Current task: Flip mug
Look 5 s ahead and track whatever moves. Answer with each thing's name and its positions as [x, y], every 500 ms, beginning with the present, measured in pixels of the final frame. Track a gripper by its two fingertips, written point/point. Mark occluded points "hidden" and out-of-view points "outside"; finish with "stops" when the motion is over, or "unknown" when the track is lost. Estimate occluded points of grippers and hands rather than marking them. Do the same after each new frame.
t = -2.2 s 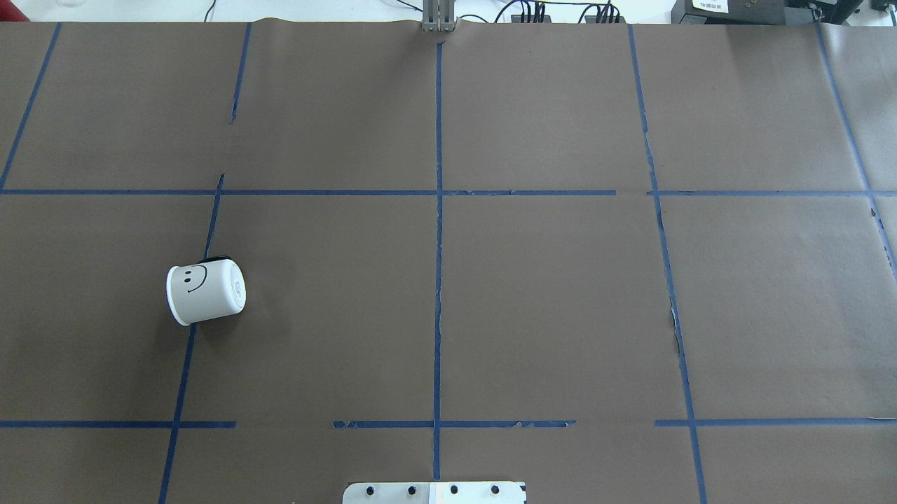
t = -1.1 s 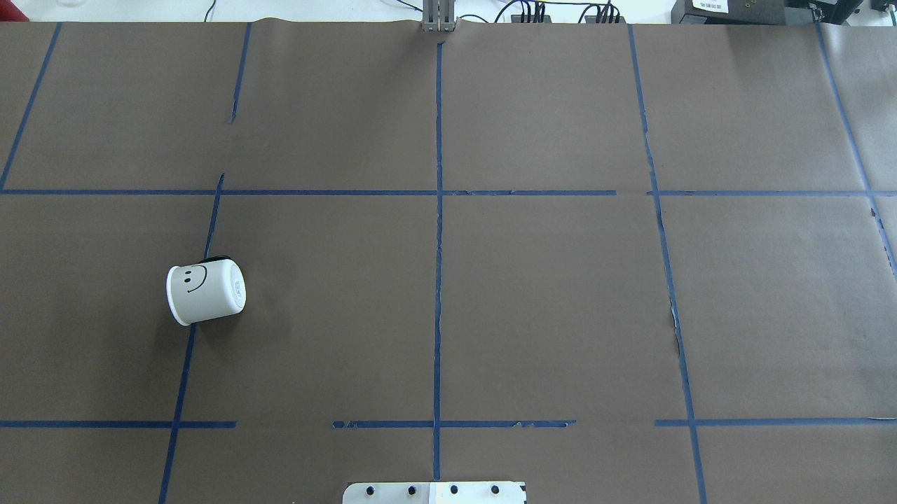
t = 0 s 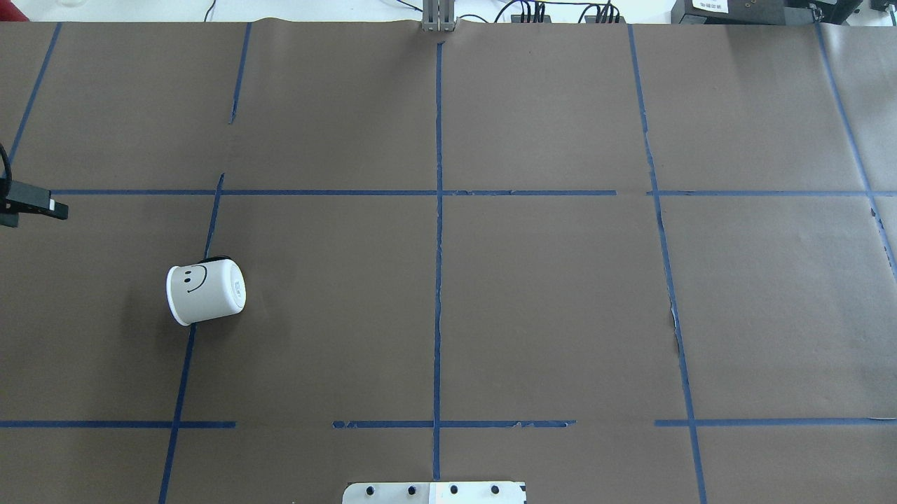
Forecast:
white smiley mug: [206, 291] [206, 291] [206, 291] [211, 289] [220, 285] [229, 281] [241, 278] [251, 271] [314, 252] [383, 231] [414, 244]
black robot gripper: [67, 211]/[18, 221] [157, 257]/[130, 284] [170, 256]/[160, 287] [181, 258]/[176, 283] [195, 266]/[191, 282] [209, 273]/[205, 280] [223, 268]/[219, 275] [237, 257]/[233, 263] [314, 235]/[309, 241] [398, 211]/[391, 218] [435, 226]/[430, 233]

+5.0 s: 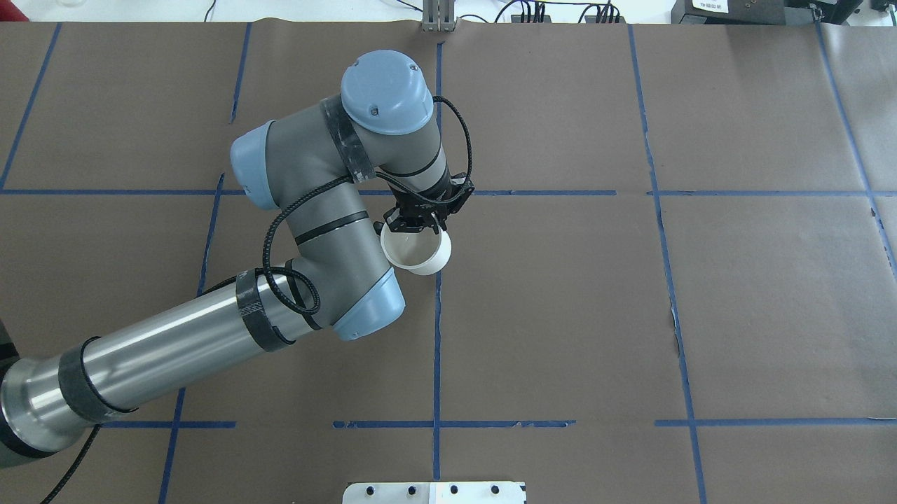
white smiley mug: [416, 245] [425, 246] [434, 249] stops
black robot gripper: [439, 227]/[433, 234] [446, 229]/[440, 236] [456, 231]/[446, 239] [479, 218]/[423, 244] [352, 206]/[321, 208] outside outside outside outside outside outside

